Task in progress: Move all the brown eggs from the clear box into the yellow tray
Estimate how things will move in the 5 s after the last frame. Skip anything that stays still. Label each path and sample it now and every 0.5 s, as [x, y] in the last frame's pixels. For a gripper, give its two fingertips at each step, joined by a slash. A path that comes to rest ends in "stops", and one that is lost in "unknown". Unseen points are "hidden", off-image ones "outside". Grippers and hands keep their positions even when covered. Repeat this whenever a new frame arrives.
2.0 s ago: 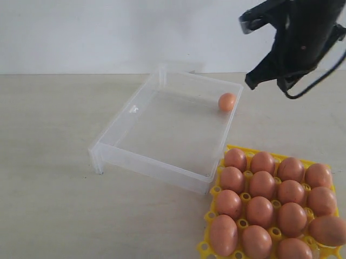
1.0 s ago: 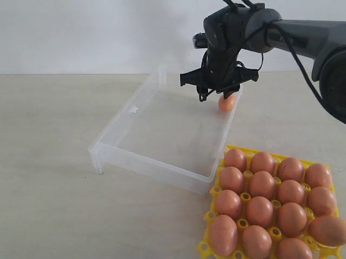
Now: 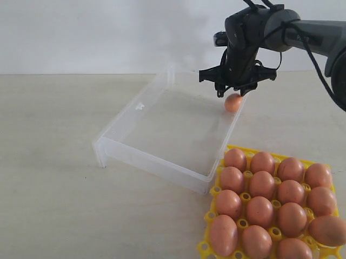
brown egg: [234, 103] [224, 101] [218, 101] [225, 105] [224, 110] [222, 115] [220, 120] [218, 122] [218, 123] [218, 125] [218, 127]
robot's right gripper: [223, 93]/[242, 93] [214, 102]/[232, 103] [212, 90]/[220, 91] [208, 96]/[226, 91] [209, 101]/[227, 95] [216, 107]/[235, 102] [206, 113]/[224, 108] [205, 121]/[223, 116] [204, 119]/[222, 114] [204, 120]/[222, 115] [205, 128]/[222, 124]

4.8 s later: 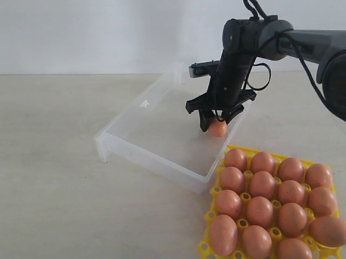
brown egg: [217, 127] [219, 126] [204, 77] hidden hidden hidden [326, 220] [328, 189] hidden [280, 151] [289, 190]
robot's right gripper: [204, 128]/[222, 124] [206, 128]/[221, 124] [193, 74]/[210, 73] [226, 83]/[246, 78] [300, 164]/[326, 158] [322, 221]/outside [315, 224]/[340, 215] [303, 183]/[321, 159] [342, 48]/outside [262, 147]/[266, 135] [276, 188]/[283, 168]

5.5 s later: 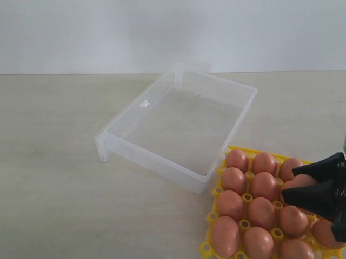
brown egg: [305, 194] [296, 172] [343, 142] [291, 127] [277, 201] hidden [345, 222] [336, 247] [328, 230] [328, 230] [330, 258]
robot's right gripper: [287, 195]/[296, 176] [276, 167]/[282, 152] [319, 135]/[337, 128] [276, 80]/[285, 73] [253, 202]/[262, 189] [333, 151]/outside [336, 217]/outside outside/[330, 233] [310, 233]/[324, 210] [309, 233]/[324, 210] [309, 231]/[327, 206]

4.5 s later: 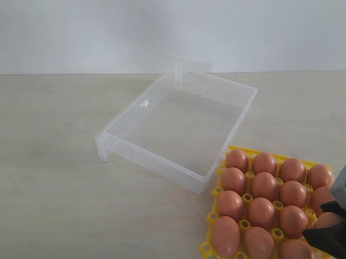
brown egg: [328, 230] [330, 258] stops
robot's right gripper: [309, 233]/[324, 210] [309, 231]/[327, 206] outside outside outside outside outside outside outside outside outside

